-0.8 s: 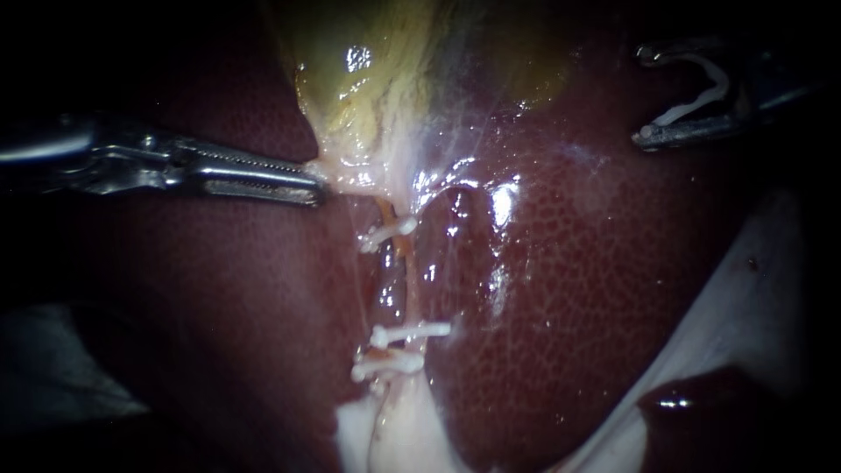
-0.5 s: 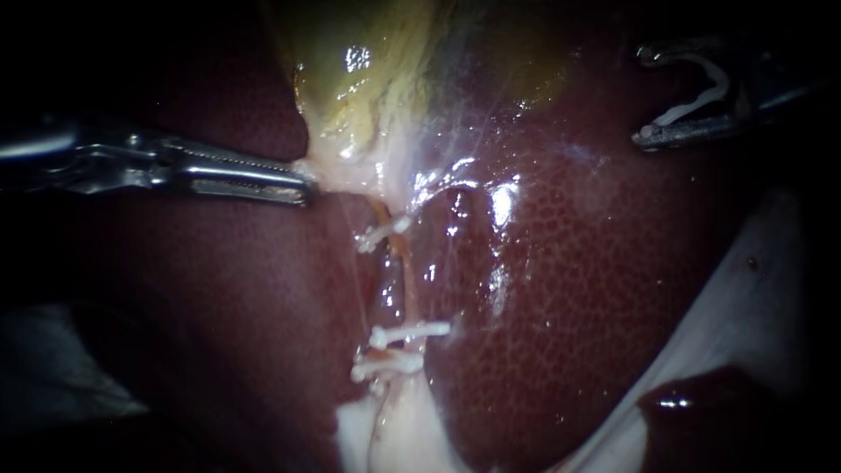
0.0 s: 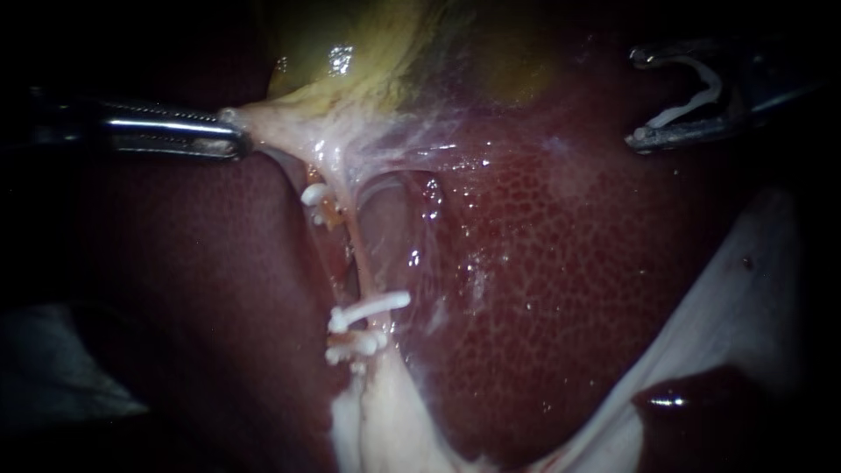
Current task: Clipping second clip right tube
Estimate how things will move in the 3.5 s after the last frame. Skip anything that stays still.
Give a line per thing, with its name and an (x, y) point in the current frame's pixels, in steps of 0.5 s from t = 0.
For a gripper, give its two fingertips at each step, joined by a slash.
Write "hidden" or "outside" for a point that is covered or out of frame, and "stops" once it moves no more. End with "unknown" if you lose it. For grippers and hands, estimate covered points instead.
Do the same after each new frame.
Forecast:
white surgical clip: (683, 95) (610, 158) (510, 218) (420, 270) (395, 290) (378, 301) (367, 306) (357, 310)
right gripper: (633, 56)/(629, 141) (559, 121)/(559, 205) (462, 188)/(460, 261) (375, 246)/(371, 308) (351, 269)/(351, 330) (334, 289)/(336, 338) (321, 306)/(325, 337) (311, 319)/(315, 336)

